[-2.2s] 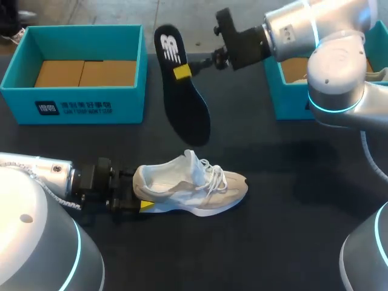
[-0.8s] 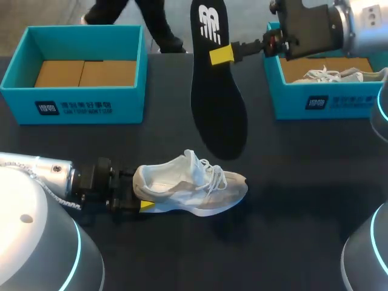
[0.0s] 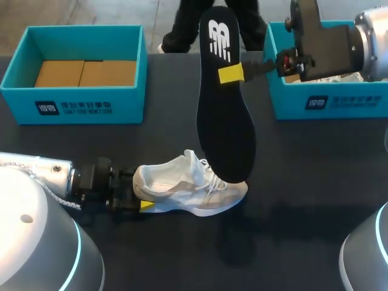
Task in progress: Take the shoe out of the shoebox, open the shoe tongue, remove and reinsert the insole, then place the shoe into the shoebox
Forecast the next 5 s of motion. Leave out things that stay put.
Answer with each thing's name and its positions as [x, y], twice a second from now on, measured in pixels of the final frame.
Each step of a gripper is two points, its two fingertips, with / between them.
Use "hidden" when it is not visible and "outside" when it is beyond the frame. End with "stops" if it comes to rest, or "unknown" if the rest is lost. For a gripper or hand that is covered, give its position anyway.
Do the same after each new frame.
black and blue insole: [224, 98] [226, 101] [229, 104] [233, 106] [237, 109] [238, 109] [236, 104] [234, 97] stops
robot's left gripper: [154, 179]/[154, 203] [154, 179]/[154, 203] [154, 179]/[154, 203] [154, 179]/[154, 203] [152, 176]/[151, 203] [144, 169]/[142, 197] [140, 166]/[136, 194] [137, 163]/[132, 190] [135, 160]/[132, 187] [135, 159]/[134, 184] [140, 157]/[139, 183]
robot's right gripper: [219, 77]/[220, 77] [221, 82]/[222, 82] [229, 85]/[229, 85] [234, 88]/[234, 88] [234, 89]/[234, 89] [234, 89]/[234, 89] [235, 81]/[235, 81] [229, 76]/[229, 76] stops

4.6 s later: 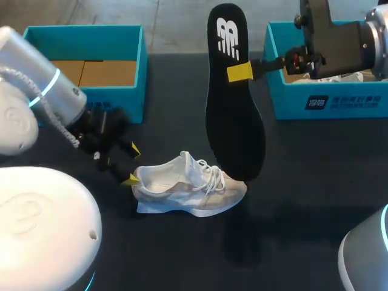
white and beige sneaker: [188, 188] [188, 188] [188, 188] [188, 188] [188, 188] [188, 188] [188, 188] [188, 188] [188, 188] [183, 184] [177, 180]
robot's left gripper: [136, 158]/[135, 182] [141, 157]/[139, 184] [144, 158]/[140, 185] [147, 159]/[143, 187] [148, 159]/[144, 187] [151, 156]/[147, 183] [160, 147]/[157, 172] [175, 151]/[175, 175] [183, 163]/[182, 177] [179, 176]/[178, 177] [174, 165]/[173, 166]

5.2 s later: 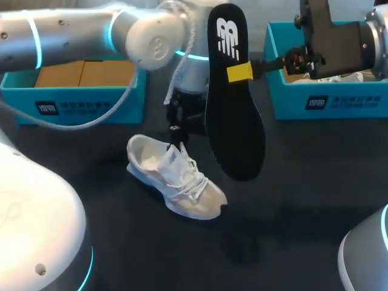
white and beige sneaker: [176, 178] [175, 169] [175, 168] [179, 156] [199, 152] [201, 158] stops
black and blue insole: [234, 95] [234, 95] [234, 95] [234, 95] [234, 95] [234, 95] [234, 95] [234, 95] [235, 92] [239, 82] [253, 72]
robot's left gripper: [175, 163]/[174, 163] [177, 154]/[175, 154] [178, 153]/[176, 153] [185, 145]/[184, 145] [207, 141]/[205, 141] [211, 148]/[210, 148] [224, 145]/[206, 135] [230, 127]/[202, 114] [223, 120]/[192, 110] [221, 113]/[188, 109] [207, 91]/[174, 98]
robot's right gripper: [228, 75]/[228, 75] [228, 75]/[228, 75] [228, 75]/[228, 75] [228, 75]/[228, 75] [228, 75]/[228, 75] [228, 75]/[228, 75] [228, 75]/[228, 75] [228, 75]/[228, 75] [228, 75]/[228, 75] [235, 60]/[235, 60] [256, 41]/[256, 41]

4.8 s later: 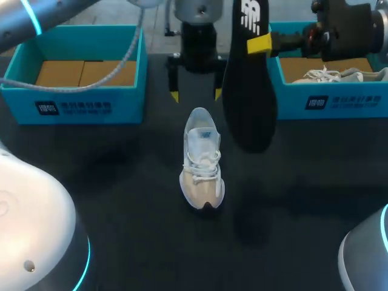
black and blue insole: [250, 72] [258, 72] [254, 88] [243, 77] [230, 70] [214, 75] [208, 77] [204, 76] [193, 75] [187, 75] [185, 75]
robot's left gripper: [212, 98]/[179, 100] [206, 84]/[173, 95] [198, 67]/[166, 85] [191, 60]/[166, 83] [191, 55]/[178, 84] [197, 54]/[192, 84] [203, 63]/[201, 78] [205, 71]/[205, 73] [194, 69]/[194, 71] [187, 70]/[187, 72] [187, 69]/[187, 71]
robot's right gripper: [248, 48]/[248, 48] [261, 45]/[261, 46] [258, 65]/[258, 66] [253, 53]/[253, 54] [231, 45]/[231, 46] [215, 53]/[215, 54] [209, 55]/[209, 56] [207, 56]/[207, 57] [220, 53]/[220, 78] [247, 58]/[246, 88] [249, 59]/[247, 89]

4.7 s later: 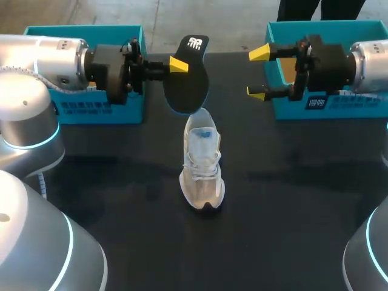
black and blue insole: [187, 76] [185, 74] [182, 72] [181, 69] [184, 69] [187, 79] [187, 88] [188, 92] [190, 93] stops
robot's left gripper: [187, 70]/[187, 72] [187, 71]/[188, 73] [180, 73]/[180, 75] [180, 71]/[181, 73] [182, 71]/[182, 73] [186, 76]/[186, 77] [186, 78]/[186, 77] [186, 80]/[186, 78] [187, 80]/[187, 78] [189, 79]/[189, 77] [190, 79]/[190, 77]
robot's right gripper: [249, 59]/[247, 89] [249, 59]/[247, 89] [249, 59]/[247, 89] [249, 59]/[247, 89] [249, 59]/[247, 89] [249, 59]/[247, 89] [249, 59]/[247, 89] [238, 51]/[245, 82] [218, 38]/[239, 65] [197, 37]/[231, 58] [183, 39]/[226, 50]

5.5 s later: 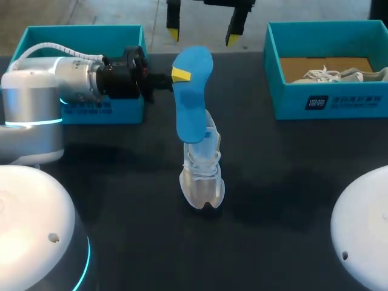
black and blue insole: [192, 93] [192, 93] [192, 93] [192, 93] [192, 93] [192, 93] [192, 93] [192, 93] [192, 93] [192, 91] [193, 84]
robot's right gripper: [179, 40]/[224, 44] [175, 49]/[220, 46] [166, 47]/[211, 46] [183, 48]/[229, 52] [206, 52]/[249, 62] [222, 67]/[259, 81] [232, 68]/[259, 88] [239, 69]/[252, 93] [240, 71]/[246, 97] stops

